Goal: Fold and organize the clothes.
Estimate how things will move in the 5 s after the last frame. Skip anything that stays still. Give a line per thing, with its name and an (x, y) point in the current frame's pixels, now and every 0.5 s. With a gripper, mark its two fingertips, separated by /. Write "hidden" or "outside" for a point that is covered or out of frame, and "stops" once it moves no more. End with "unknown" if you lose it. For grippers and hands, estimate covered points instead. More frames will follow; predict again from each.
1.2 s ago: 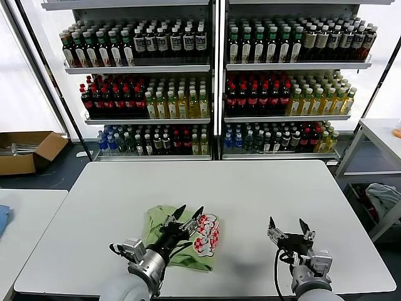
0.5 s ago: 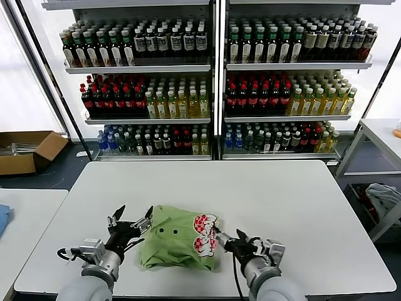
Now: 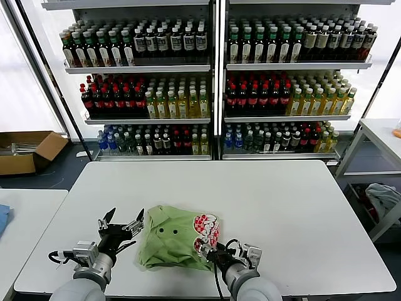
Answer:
green polo shirt with red and white print: (180, 238) (180, 238) (213, 230) (228, 227) (231, 226) (231, 226) (232, 226) (234, 230) stops
robot's left gripper: (117, 209)/(144, 210) (111, 209)/(139, 209) (115, 209)/(142, 209) (119, 213)/(146, 213) (123, 215)/(149, 215) (126, 217)/(151, 217) (126, 218)/(152, 218) (127, 218)/(153, 218) (128, 221)/(153, 221) stops
robot's right gripper: (216, 244)/(197, 240) (210, 243)/(204, 242) (241, 227)/(238, 227) (271, 218)/(260, 219) (269, 219)/(243, 221) (268, 230)/(243, 230) (270, 242)/(245, 242) (271, 244)/(246, 245) (261, 240)/(235, 241) (268, 240)/(241, 241) (263, 247)/(237, 247)

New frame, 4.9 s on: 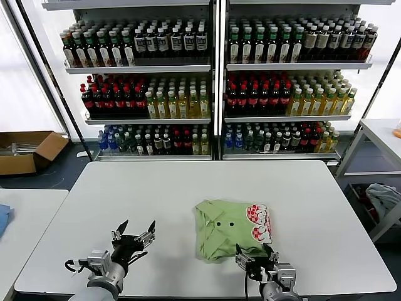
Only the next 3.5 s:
robot's left gripper: (128, 221)/(154, 222) (131, 221)/(156, 221) (127, 217)/(154, 217) (129, 214)/(156, 213) (129, 208)/(157, 208) (123, 205)/(151, 205) (115, 202)/(143, 200) unknown
robot's right gripper: (263, 243)/(237, 244) (264, 254)/(238, 252) (265, 229)/(238, 229) (309, 209)/(279, 209) (326, 211)/(295, 209) (321, 208)/(291, 206) (321, 208)/(291, 207) unknown

